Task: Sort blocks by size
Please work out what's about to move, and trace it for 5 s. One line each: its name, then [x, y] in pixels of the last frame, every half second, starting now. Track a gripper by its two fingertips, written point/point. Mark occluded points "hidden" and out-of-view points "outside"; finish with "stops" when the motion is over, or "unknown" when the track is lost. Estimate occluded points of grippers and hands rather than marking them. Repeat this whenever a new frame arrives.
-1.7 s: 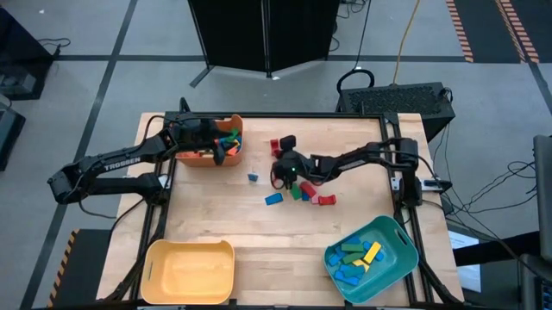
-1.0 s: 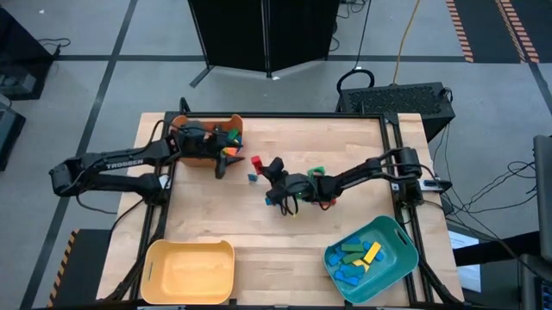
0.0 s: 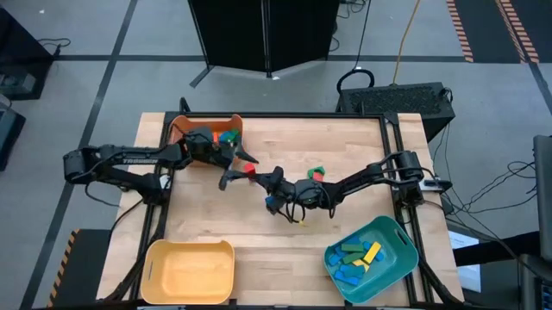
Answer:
red arch block: [250, 171] [249, 173] [249, 174] [249, 165] [242, 147] [228, 136] [216, 135] [229, 150] stops
red arch block: hidden hidden hidden hidden hidden [327, 200] [327, 200] hidden [327, 200] [326, 200] [306, 190]
robot's left gripper: [259, 164]/[255, 176] [260, 174]/[254, 185] [259, 176]/[255, 183] [259, 162]/[257, 169] [250, 142]/[250, 148] [233, 134]/[236, 138] [218, 136]/[223, 139] [218, 137]/[226, 145] [216, 134]/[226, 142] [219, 131]/[228, 139] [220, 127]/[227, 139]
robot's right gripper: [253, 176]/[253, 175] [251, 180]/[251, 179] [252, 180]/[252, 179] [257, 168]/[258, 164] [270, 155]/[272, 150] [290, 156]/[293, 148] [320, 178]/[322, 170] [318, 199]/[319, 189] [320, 204]/[321, 193] [320, 202]/[320, 196] [308, 194]/[308, 187]

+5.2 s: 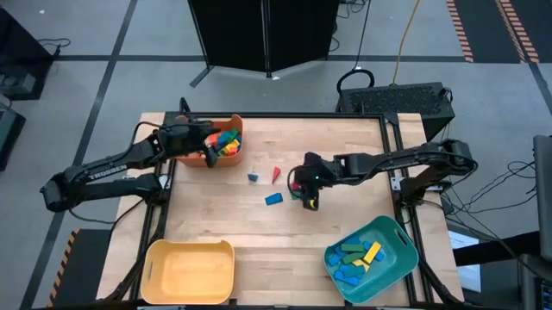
red arch block: [298, 186] [278, 172] [267, 167] [257, 174] [256, 174] [255, 174] [254, 173] [255, 171] [249, 162] [237, 146] [226, 137]
robot's left gripper: [222, 130]/[229, 143] [234, 144]/[236, 160] [243, 163]/[242, 181] [254, 165]/[255, 182] [253, 161]/[255, 179] [254, 164]/[255, 181] [257, 163]/[258, 177] [260, 166]/[260, 176] [255, 158]/[256, 166] [237, 140]/[240, 146] [221, 131]/[225, 136]
robot's right gripper: [295, 190]/[296, 183] [273, 174]/[274, 167] [263, 168]/[263, 161] [254, 174]/[253, 167] [253, 178]/[252, 170] [252, 179]/[251, 171] [252, 175]/[252, 167] [252, 175]/[252, 167] [257, 165]/[259, 151] [274, 161]/[278, 150] [273, 170]/[276, 158]

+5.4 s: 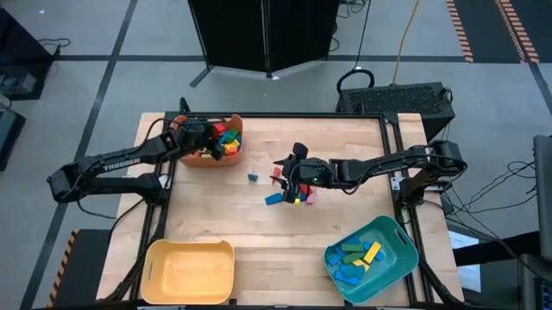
red arch block: [218, 129] [220, 133] [227, 142] [228, 144] [229, 145] [229, 145] [229, 145] [229, 145] [229, 145] hidden hidden
green arch block: hidden [316, 172] [316, 172] hidden hidden hidden hidden hidden [285, 151] [271, 146] [264, 148]
robot's left gripper: [217, 131]/[222, 136] [218, 135]/[223, 140] [216, 135]/[224, 142] [219, 130]/[228, 138] [221, 132]/[229, 139] [222, 133]/[230, 140] [222, 133]/[230, 140] [230, 140]/[236, 148] [238, 145]/[243, 154] [247, 148]/[251, 158] [252, 147]/[257, 157]
robot's right gripper: [270, 176]/[274, 164] [276, 185]/[278, 173] [285, 187]/[287, 176] [304, 183]/[307, 172] [317, 171]/[321, 161] [320, 172]/[326, 164] [321, 168]/[322, 167] [307, 159]/[307, 158] [289, 145]/[290, 143] [277, 140]/[278, 139] [267, 141]/[268, 140]

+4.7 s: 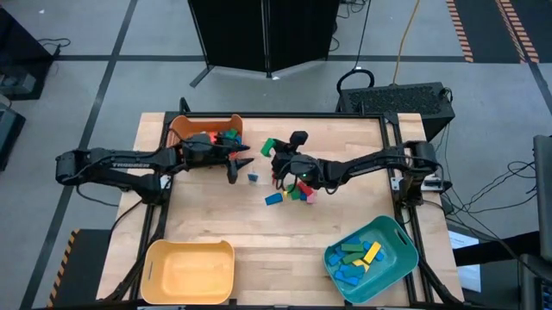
green arch block: [268, 147] [262, 148] [257, 148] [256, 147] [257, 145] [246, 140] [231, 136] [222, 139] [219, 146] stops
robot's left gripper: [250, 148]/[254, 159] [251, 145]/[256, 156] [252, 143]/[258, 158] [254, 145]/[258, 154] [255, 146]/[257, 152] [247, 140]/[250, 146] [227, 136]/[232, 142] [219, 138]/[225, 143] stops
robot's right gripper: [274, 141]/[275, 140] [265, 141]/[266, 140] [262, 142]/[263, 141] [262, 144]/[262, 142] [262, 146]/[264, 141] [271, 144]/[275, 137] [291, 166]/[293, 157] [302, 190]/[305, 181] [310, 199]/[313, 191] [307, 199]/[310, 193] [311, 204]/[311, 196]

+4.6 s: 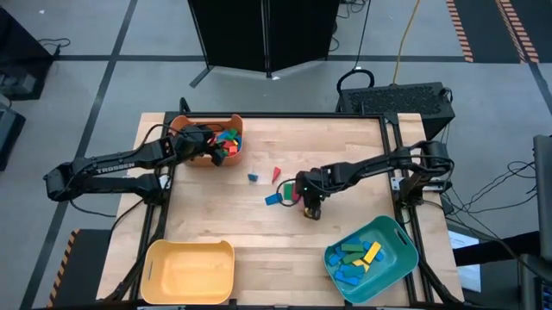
robot's right gripper: [305, 204]/[306, 197] [309, 205]/[309, 197] [313, 199]/[308, 194] [308, 197]/[302, 194] [307, 201]/[300, 198] [304, 204]/[302, 203] [316, 194]/[315, 192] [345, 210]/[345, 207] [358, 249]/[357, 246] [367, 250]/[367, 245] [367, 250]/[366, 243]

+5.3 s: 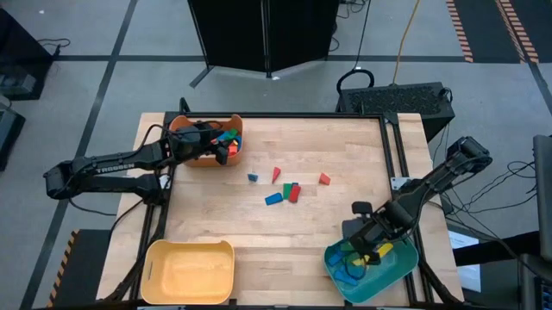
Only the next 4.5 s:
green rectangular block: [287, 191] [287, 191] [287, 191] [282, 189] stops
small blue block: [295, 189] [295, 189] hidden hidden hidden hidden hidden hidden [311, 195] [311, 195]
robot's right gripper: [355, 244]/[354, 237] [329, 208]/[329, 201] [302, 192]/[303, 186] [291, 191]/[292, 185] [292, 188]/[295, 182] [292, 194]/[297, 188] [307, 199]/[311, 190] [314, 192]/[321, 186] [307, 192]/[315, 189] [309, 192]/[318, 191]

